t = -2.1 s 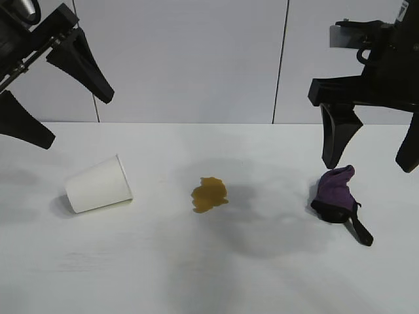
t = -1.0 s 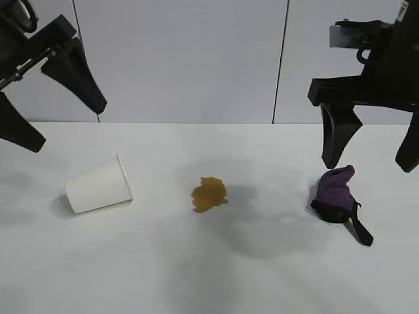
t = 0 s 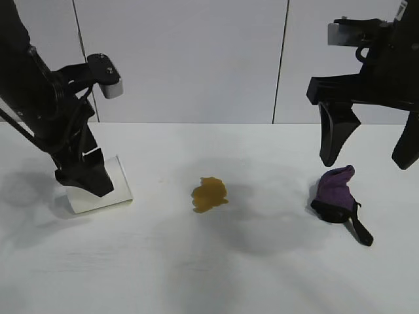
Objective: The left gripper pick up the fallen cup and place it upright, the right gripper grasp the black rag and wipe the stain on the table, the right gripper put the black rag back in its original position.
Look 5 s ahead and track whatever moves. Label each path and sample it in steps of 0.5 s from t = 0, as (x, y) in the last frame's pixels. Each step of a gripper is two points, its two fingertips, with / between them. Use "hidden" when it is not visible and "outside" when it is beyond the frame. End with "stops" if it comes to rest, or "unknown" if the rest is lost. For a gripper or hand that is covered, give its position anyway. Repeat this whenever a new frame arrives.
white paper cup: (100, 186) (100, 186) (114, 157) (133, 119) (131, 163) (133, 201) (128, 201) (118, 204) stops
robot's left gripper: (103, 168)/(113, 196) (108, 195)/(119, 220) (120, 191)/(126, 206) (152, 115)/(159, 123) (154, 167)/(156, 180) (154, 199)/(155, 214) (153, 194)/(156, 220) (118, 134)/(139, 132) (77, 141)/(117, 122) (71, 147)/(113, 129) (70, 148)/(113, 129)
robot's right gripper: (343, 168)/(389, 169) (337, 161)/(382, 164) (337, 161)/(382, 164) (337, 161)/(382, 163) (337, 161)/(382, 164) (337, 161)/(382, 164) (337, 161)/(382, 164) (337, 161)/(382, 164) (327, 152)/(371, 156) (334, 186)/(375, 188) (320, 198)/(349, 200)

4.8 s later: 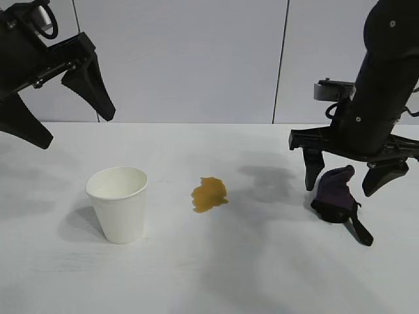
black and purple rag: (338, 200) (339, 201) (272, 166) (207, 197) (244, 187) (240, 190) (198, 208) (247, 192) (296, 177) (229, 201) (200, 192)
robot's left gripper: (70, 148)/(113, 129) (70, 148)/(113, 129) (70, 149)/(113, 130) (70, 151)/(113, 131) (69, 152)/(112, 133) (67, 153)/(110, 134) stops
robot's right gripper: (321, 194)/(357, 197) (330, 208)/(338, 209) (270, 162)/(276, 163) (192, 200)/(198, 200) (230, 192)/(236, 192) (250, 191)/(256, 190) (182, 212)/(188, 211) (247, 186)/(253, 186) (298, 187)/(304, 187) (222, 210)/(228, 209) (190, 201)/(197, 200)

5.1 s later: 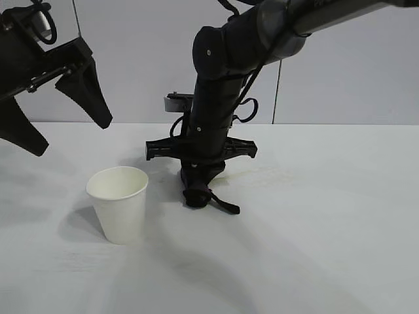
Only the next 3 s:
black and purple rag: (198, 188) (247, 174) (302, 180) (312, 205) (318, 220) stops
robot's right gripper: (193, 196)/(198, 196) (243, 183)/(249, 183) (301, 192)/(307, 192) (301, 220)/(307, 219) (291, 192)/(333, 193) (296, 126)/(341, 136) (295, 127)/(340, 137)

